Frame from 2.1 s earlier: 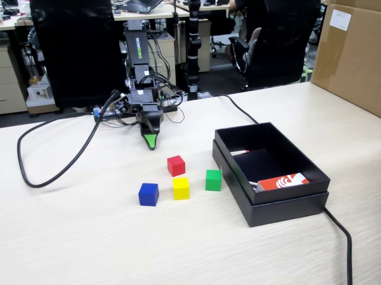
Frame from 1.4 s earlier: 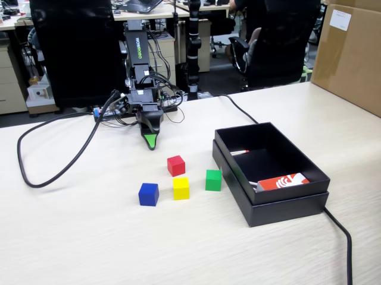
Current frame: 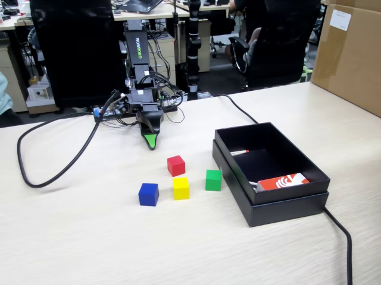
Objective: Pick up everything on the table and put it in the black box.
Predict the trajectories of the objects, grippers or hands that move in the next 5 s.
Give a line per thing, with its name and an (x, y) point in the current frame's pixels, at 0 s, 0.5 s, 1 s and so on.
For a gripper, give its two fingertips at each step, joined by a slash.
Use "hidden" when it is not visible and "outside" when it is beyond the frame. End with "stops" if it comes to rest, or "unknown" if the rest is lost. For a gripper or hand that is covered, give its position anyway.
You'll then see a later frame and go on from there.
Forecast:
red cube: (176, 166) (176, 166) (176, 166) (181, 156) (210, 119) (253, 125) (253, 141) (253, 157) (253, 160) stops
robot gripper: (152, 148)/(152, 146) (153, 141)/(159, 141) (164, 151)/(176, 156) (175, 156)/(184, 164) (203, 121)/(214, 125) (243, 123)/(258, 126) (233, 120)/(249, 120) (223, 116)/(239, 113) (187, 138)/(196, 141) (148, 177)/(149, 190) (146, 191)/(145, 208)

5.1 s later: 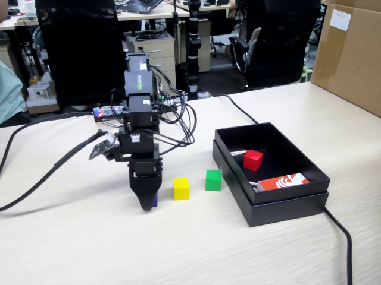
blue cube: (149, 195) (189, 130) (209, 136) (230, 141) (251, 147) (251, 147) (251, 147) (256, 149) (261, 150) (265, 152) (265, 152)
yellow cube: (181, 189) (181, 189) (181, 189) (181, 189) (181, 189) (181, 189) (181, 185) (204, 174) (227, 163) (246, 156) (248, 167)
robot gripper: (147, 193)/(147, 210) (185, 134)/(193, 140) (187, 131)/(196, 135) (190, 128)/(200, 130) (193, 126)/(204, 125) (176, 178)/(181, 188) (177, 185)/(180, 196) (200, 174)/(206, 185) (222, 163)/(232, 173) (239, 154)/(253, 164) (238, 154)/(256, 163)

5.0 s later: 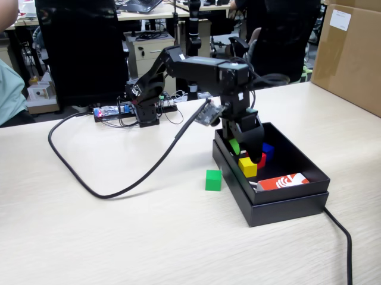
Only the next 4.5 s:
green cube: (214, 180) (214, 180) (213, 180) (214, 164) (225, 120) (237, 132) (250, 145) (255, 150) stops
robot gripper: (238, 154)/(256, 163) (219, 153)/(232, 159) (204, 170)/(212, 181) (209, 167)/(215, 176) (214, 122)/(224, 125) (208, 115)/(219, 112) (202, 107)/(215, 100) (185, 116)/(193, 109) (159, 136)/(160, 131) (160, 148)/(160, 145)

